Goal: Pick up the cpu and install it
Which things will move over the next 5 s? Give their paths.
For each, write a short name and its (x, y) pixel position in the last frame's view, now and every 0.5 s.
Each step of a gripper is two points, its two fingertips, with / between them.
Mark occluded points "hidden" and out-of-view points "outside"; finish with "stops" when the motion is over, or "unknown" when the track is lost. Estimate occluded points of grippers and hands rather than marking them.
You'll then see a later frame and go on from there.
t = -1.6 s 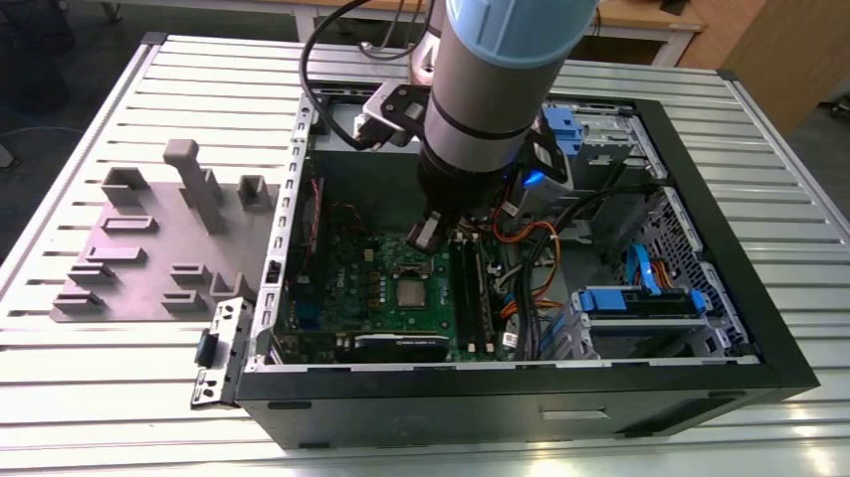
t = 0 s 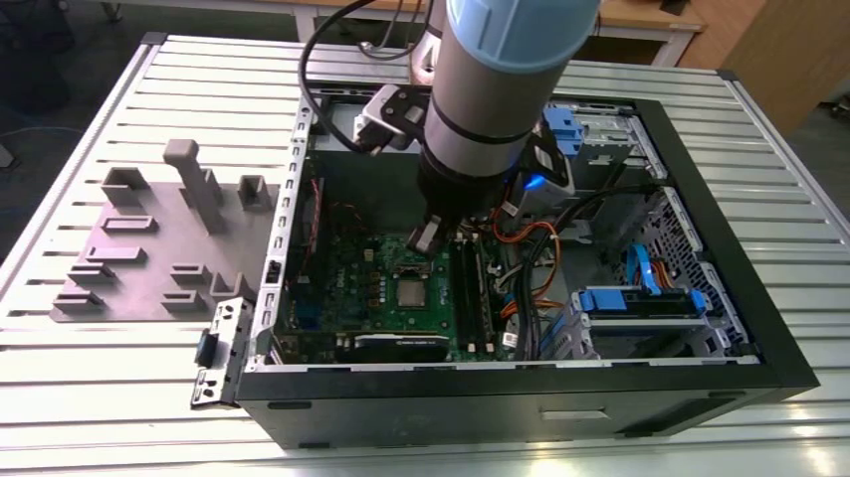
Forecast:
metal CPU socket load plate: (413, 264) (413, 275) (412, 285) (412, 294) stops
gripper: (443, 244)/(443, 245) (443, 246)/(443, 246) (443, 246)/(443, 247) (443, 246)/(443, 247) (443, 246)/(443, 247) (443, 252)/(443, 252) (440, 259)/(440, 259) (434, 264)/(433, 264) (425, 266)/(425, 266) stops

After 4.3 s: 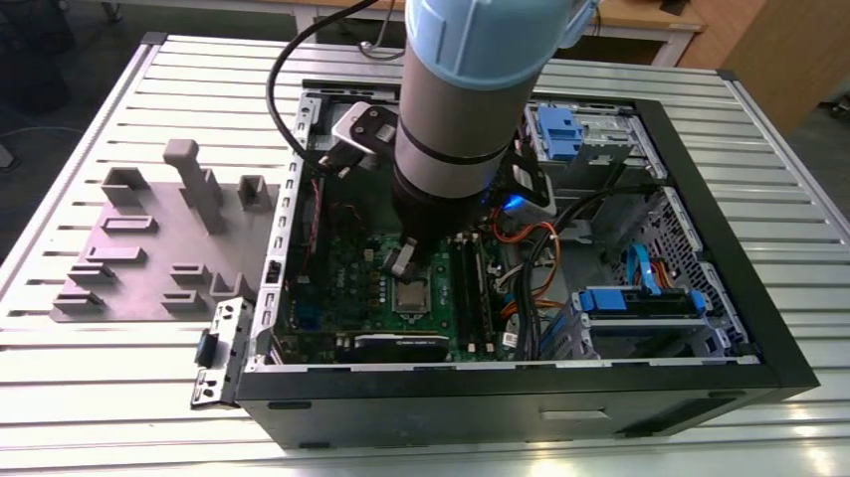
gripper: (425, 266)/(424, 266) (425, 266)/(424, 266) (425, 266)/(424, 267) (428, 265)/(428, 265) (435, 261)/(435, 261) stops

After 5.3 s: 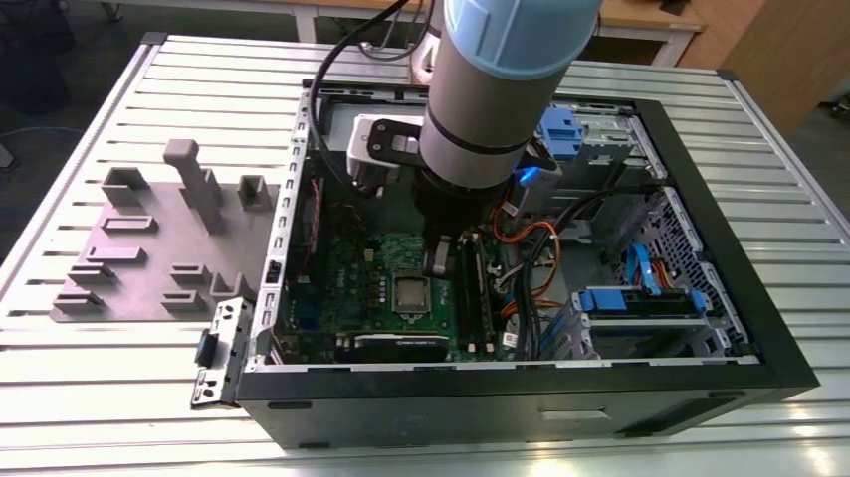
gripper: (436, 261)/(436, 261) (439, 260)/(439, 261) (442, 258)/(442, 258) (443, 258)/(443, 258) (443, 258)/(443, 258) (443, 258)/(443, 259) (443, 258)/(443, 259) (445, 254)/(445, 255) (449, 249)/(449, 250) stops

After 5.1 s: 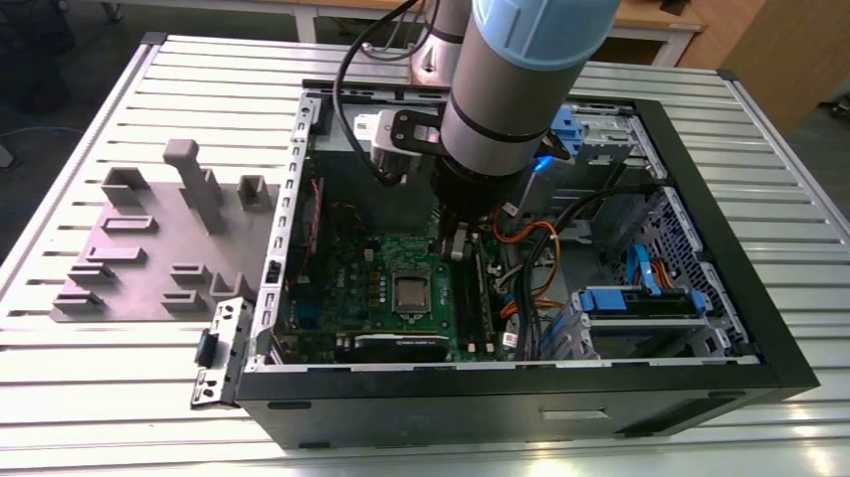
gripper: (450, 249)/(450, 250) (452, 249)/(452, 250) (457, 249)/(457, 249) (459, 248)/(459, 249) (459, 245)/(459, 245) (459, 241)/(459, 242) (459, 240)/(459, 240) (459, 238)/(459, 238) (459, 233)/(459, 234) stops

